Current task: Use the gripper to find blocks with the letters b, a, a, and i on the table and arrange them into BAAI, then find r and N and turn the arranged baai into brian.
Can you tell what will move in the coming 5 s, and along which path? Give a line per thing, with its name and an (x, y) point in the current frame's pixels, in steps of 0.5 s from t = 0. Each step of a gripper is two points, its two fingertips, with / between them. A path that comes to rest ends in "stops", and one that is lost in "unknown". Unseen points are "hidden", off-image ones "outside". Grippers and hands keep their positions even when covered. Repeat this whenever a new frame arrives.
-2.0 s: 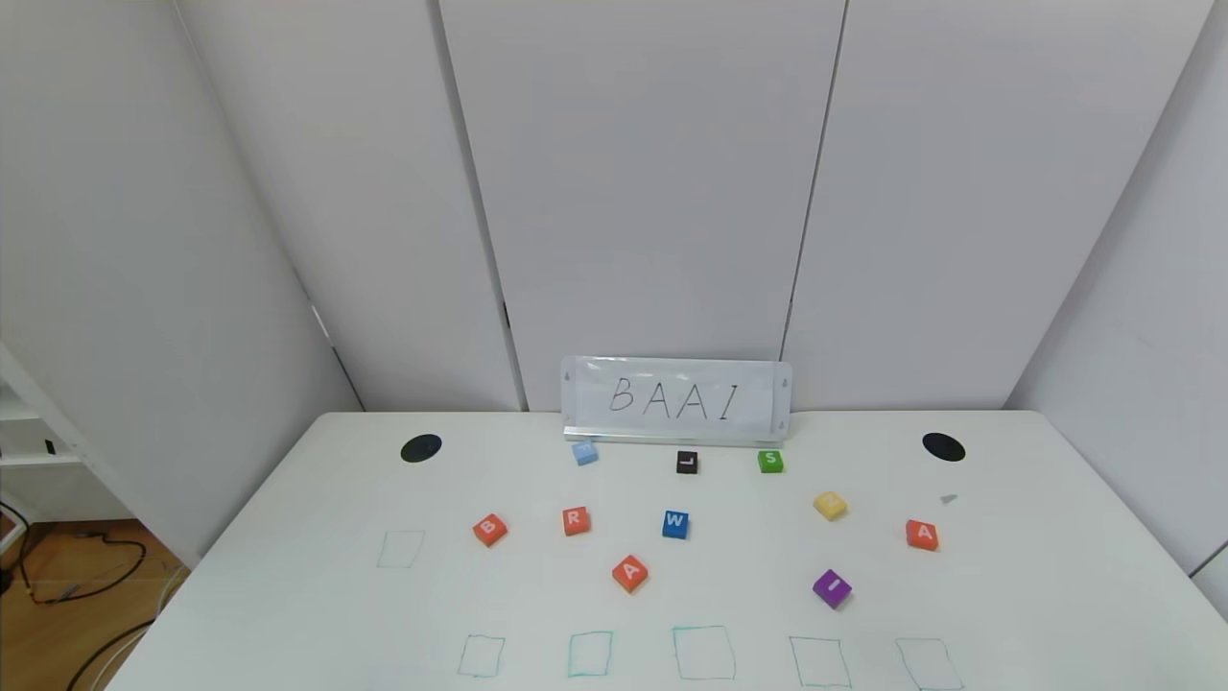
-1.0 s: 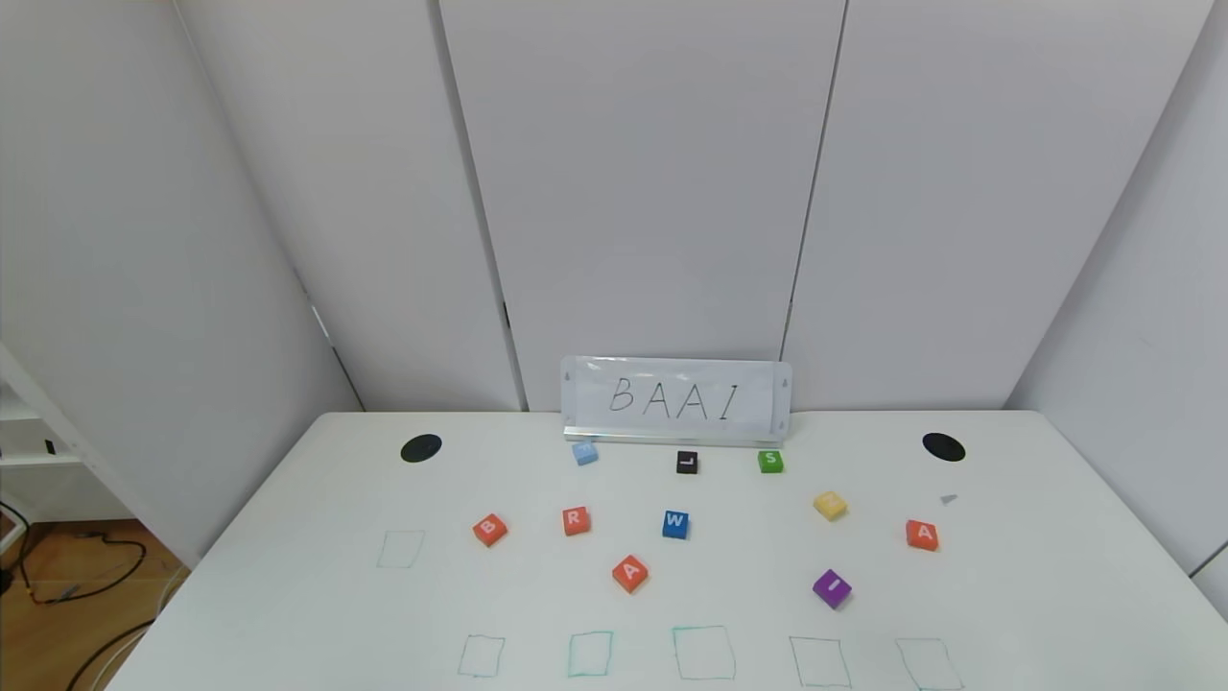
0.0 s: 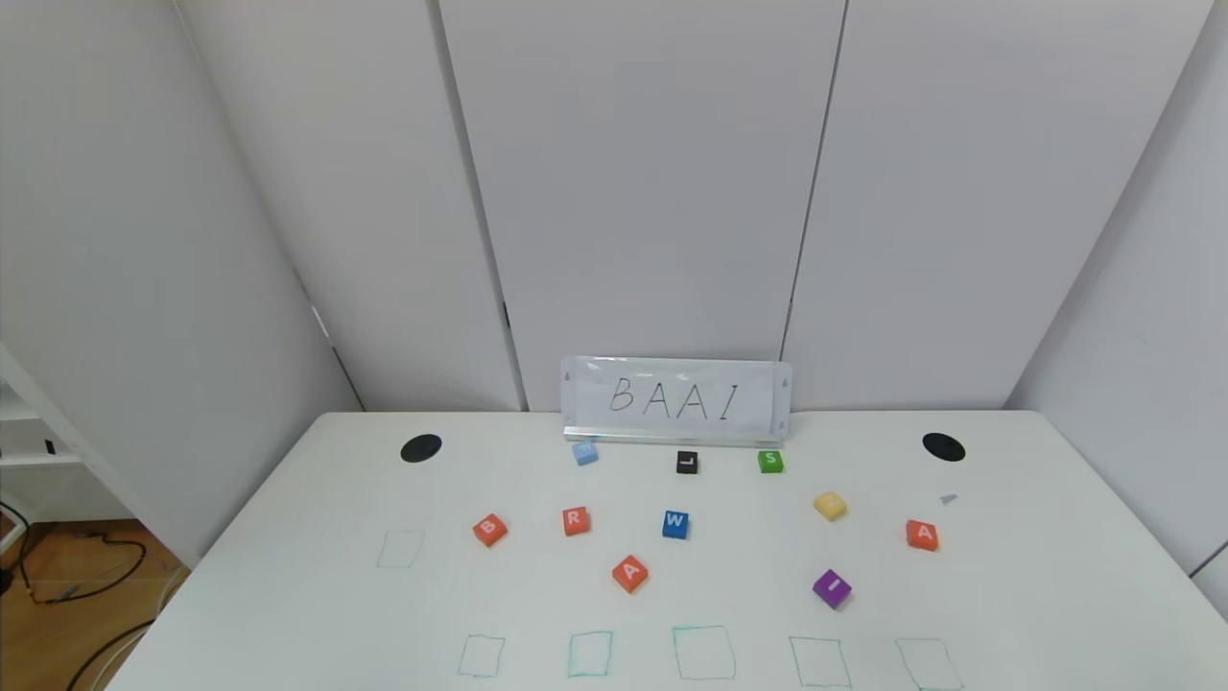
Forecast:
robot's left gripper: outside outside outside outside/(39, 562) (66, 435)/(218, 436) (200, 436)/(323, 430) (216, 474)/(336, 464) (246, 488)/(366, 452) (311, 484)/(420, 434) (376, 494)/(470, 444) (410, 530)/(496, 482)
robot's right gripper: outside outside outside outside (1083, 435)/(1200, 426) (986, 455)/(1091, 453) (987, 455)/(1092, 452) (992, 452)/(1098, 448) stops

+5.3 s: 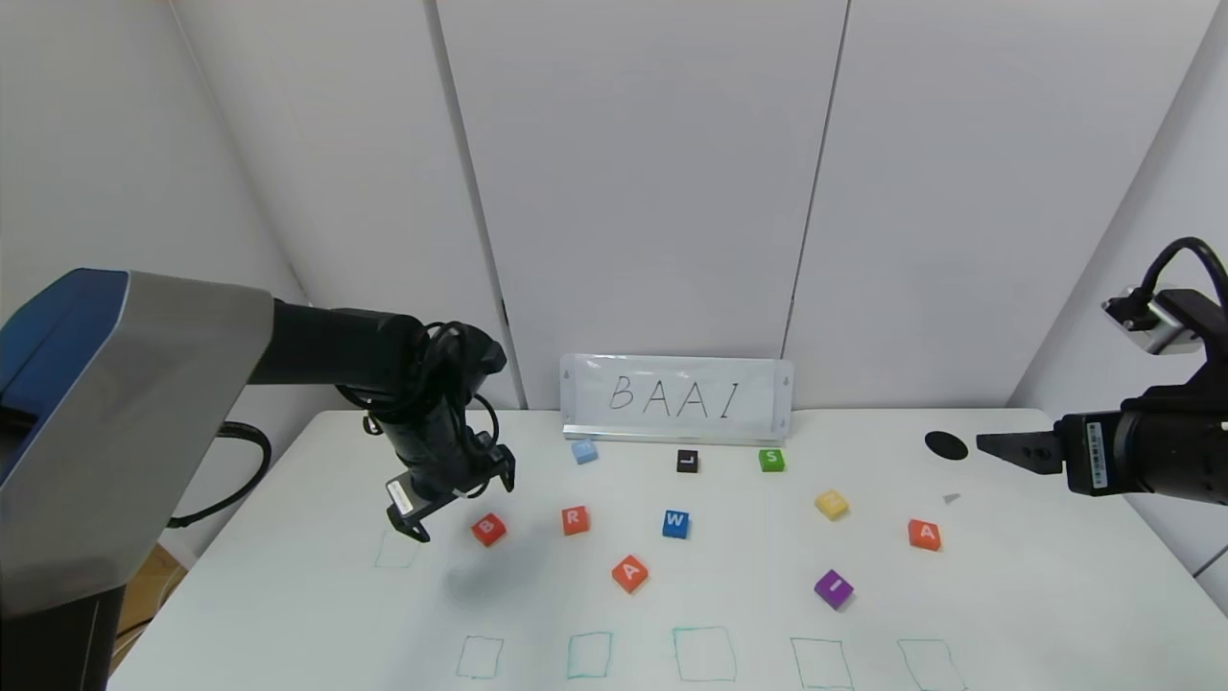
red B block: (489, 530) (489, 530) (489, 530) (489, 530) (483, 535) (482, 536) (482, 528) (477, 543) (466, 583) (455, 628) hidden
robot's left gripper: (425, 541)/(505, 491) (438, 551)/(512, 502) (441, 556)/(513, 507) (441, 560)/(512, 512) (464, 546)/(493, 527) (469, 542)/(488, 529) (470, 534)/(491, 521) (460, 551)/(485, 543) (454, 587)/(480, 582) (442, 634)/(469, 632) (458, 643)/(484, 642)

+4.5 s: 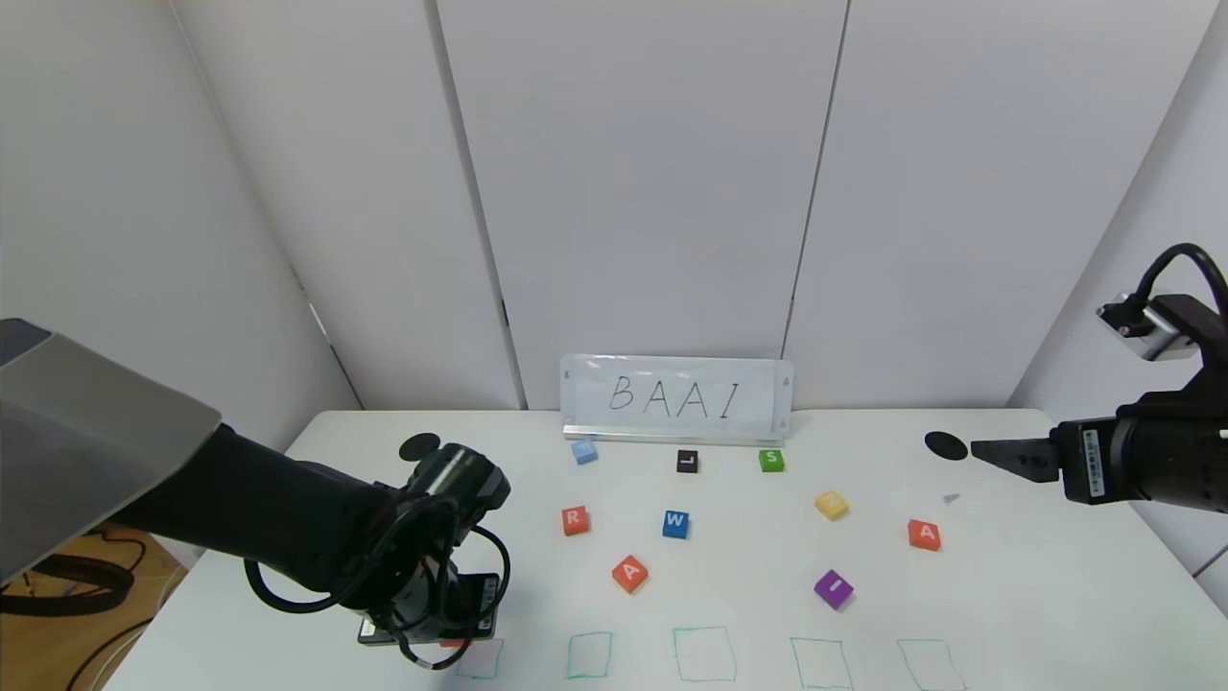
red B block: (455, 632) hidden hidden hidden hidden (478, 653) stops
robot's left gripper: (442, 637)/(469, 635) (458, 645)/(484, 643) (459, 658)/(486, 657) (459, 660)/(485, 659) (453, 660)/(493, 659) (438, 654)/(513, 651) (433, 632)/(522, 628) (438, 598)/(532, 588) (450, 566)/(546, 552) (485, 558)/(579, 542) (501, 558)/(595, 543)

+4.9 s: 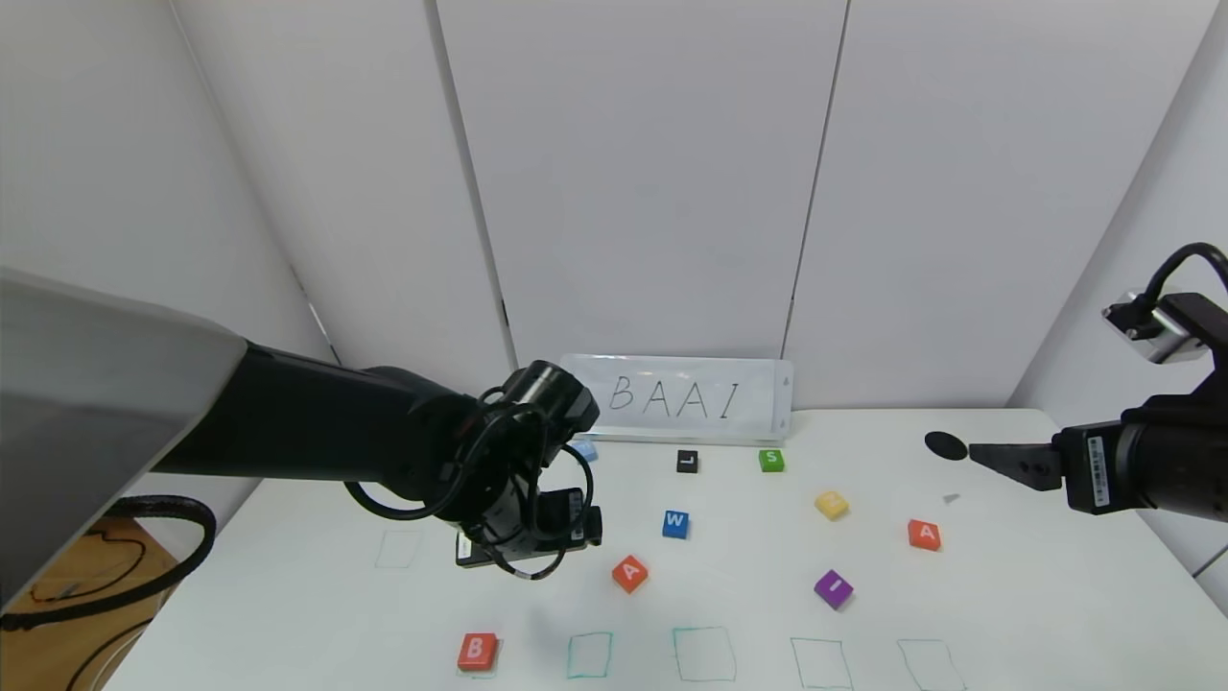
robot's left gripper: (499, 558)/(592, 542) (509, 565)/(605, 559) (504, 553)/(600, 556) (513, 516)/(601, 544) (542, 509)/(618, 551) (574, 538)/(645, 587) (598, 553)/(663, 611) (600, 543)/(656, 601) (601, 541)/(654, 600) (613, 558)/(645, 596) (624, 568)/(637, 584)
robot's right gripper: (984, 460)/(1091, 448) (974, 485)/(1079, 473) (984, 472)/(1091, 462) (994, 448)/(1102, 434) (978, 462)/(1083, 443) (970, 470)/(1074, 449) stops

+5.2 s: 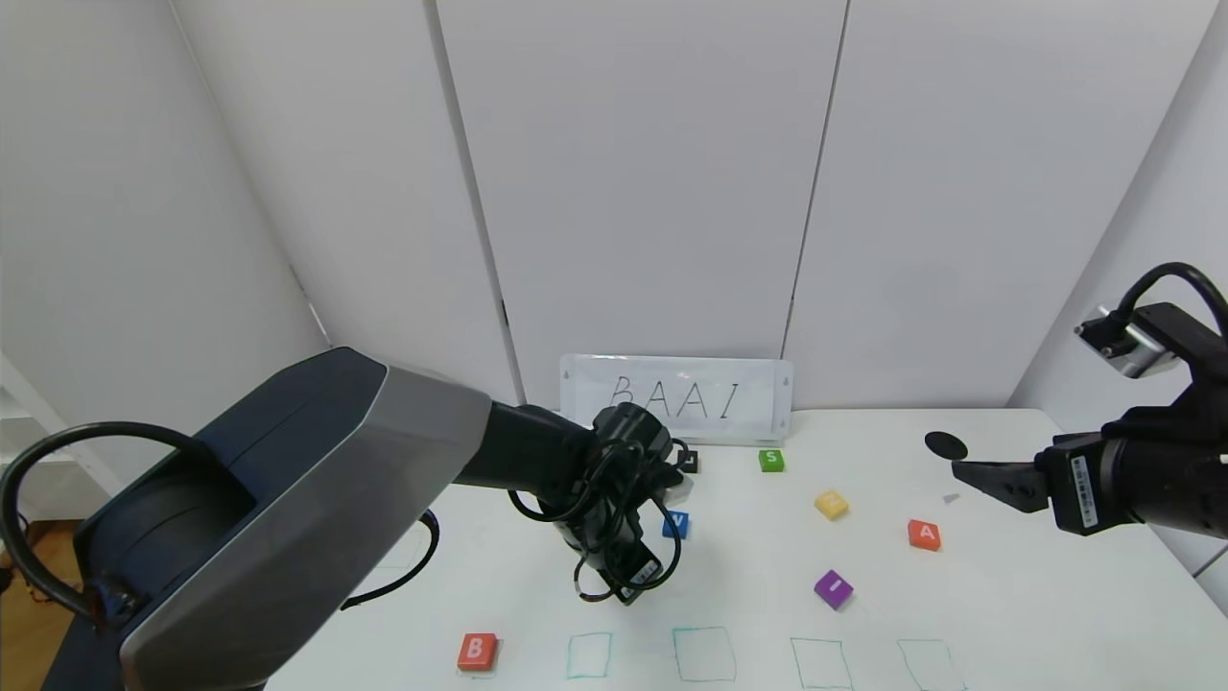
red A block: hidden hidden hidden (576, 623) (582, 633) (587, 642) stops
robot's left gripper: (624, 569)/(638, 585) (614, 568)/(626, 586) (574, 595)/(579, 619) (574, 616)/(574, 642) (580, 628)/(580, 654) (586, 639)/(586, 666) (585, 644)/(584, 672) (583, 645)/(582, 673) (584, 644)/(583, 672) (585, 627)/outside (589, 591)/(588, 682)

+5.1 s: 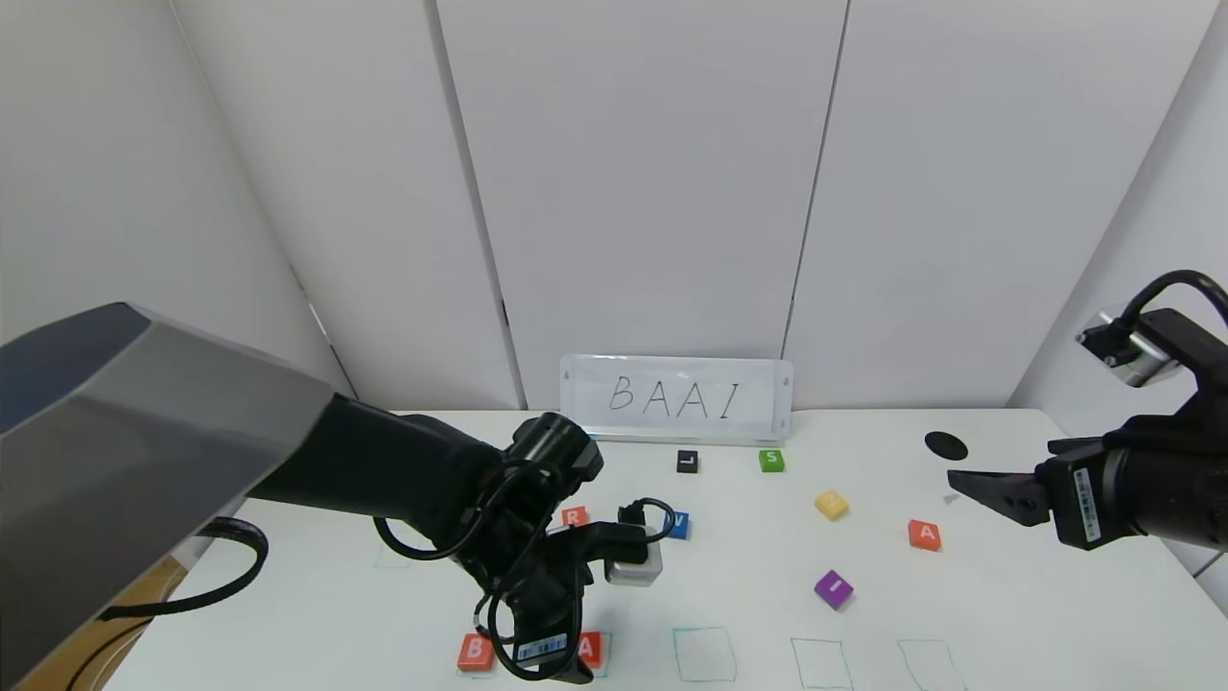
robot's left gripper: (587, 588)/(589, 682) (587, 560)/(640, 635) (518, 525)/(609, 558) (420, 472)/(523, 478) (385, 445)/(494, 450) stops
robot's right gripper: (963, 486)/(1064, 458) (972, 478)/(1075, 451) (958, 489)/(1059, 463) (966, 480)/(1072, 464) (956, 480)/(1060, 483) (924, 498)/(1019, 509) (913, 518)/(1005, 533) (896, 522)/(983, 544) (895, 528)/(982, 551) (895, 531)/(977, 553) (922, 540)/(948, 547)

